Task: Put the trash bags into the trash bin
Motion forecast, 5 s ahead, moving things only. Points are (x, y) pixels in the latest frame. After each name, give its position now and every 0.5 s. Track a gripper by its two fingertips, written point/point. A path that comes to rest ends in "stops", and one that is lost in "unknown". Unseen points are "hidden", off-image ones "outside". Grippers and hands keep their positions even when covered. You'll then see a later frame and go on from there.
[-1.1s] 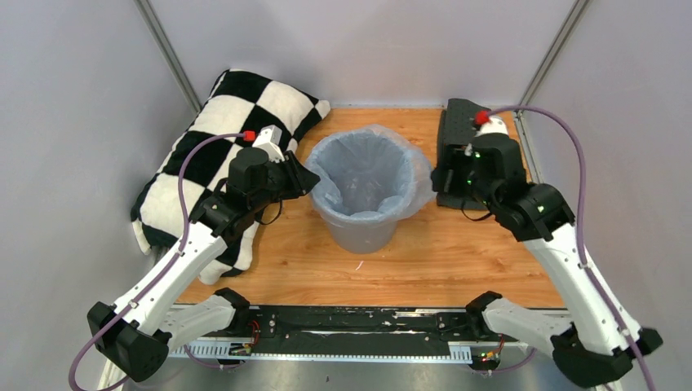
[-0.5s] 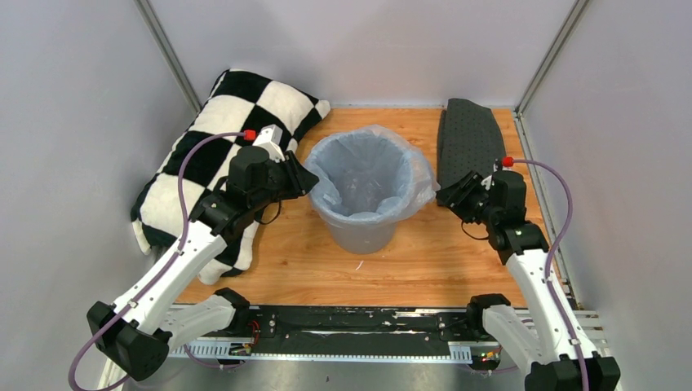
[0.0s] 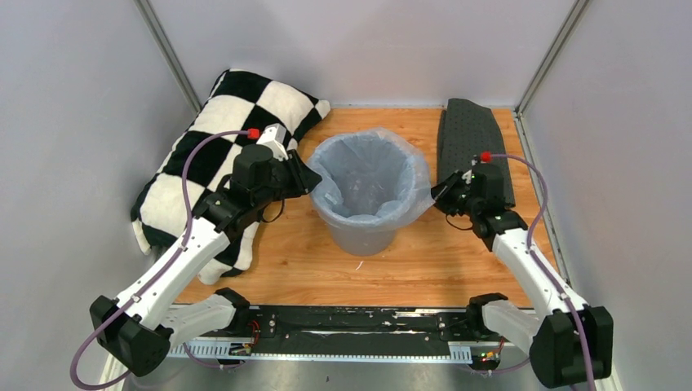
robot's right gripper: (421, 194)/(421, 194) (407, 204)/(408, 205) (411, 205)/(422, 211) (420, 207)/(437, 214) (428, 204)/(447, 211) (442, 198)/(457, 204) (426, 207)/(439, 209) (412, 206)/(426, 207) (422, 201)/(441, 203) (430, 208)/(451, 211) (440, 212)/(470, 216)

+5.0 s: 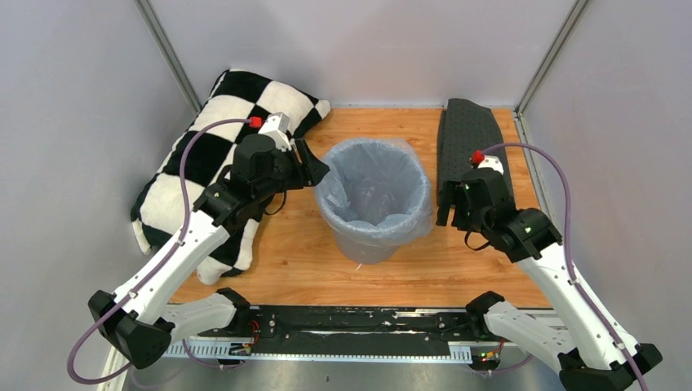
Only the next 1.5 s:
robot's left gripper: (311, 169)/(328, 167) (284, 172)/(315, 173) (276, 178)/(307, 183) (276, 184)/(307, 190)
robot's right gripper: (440, 212)/(471, 215) (447, 191)/(483, 194) (443, 185)/(479, 186) (443, 183)/(479, 183)

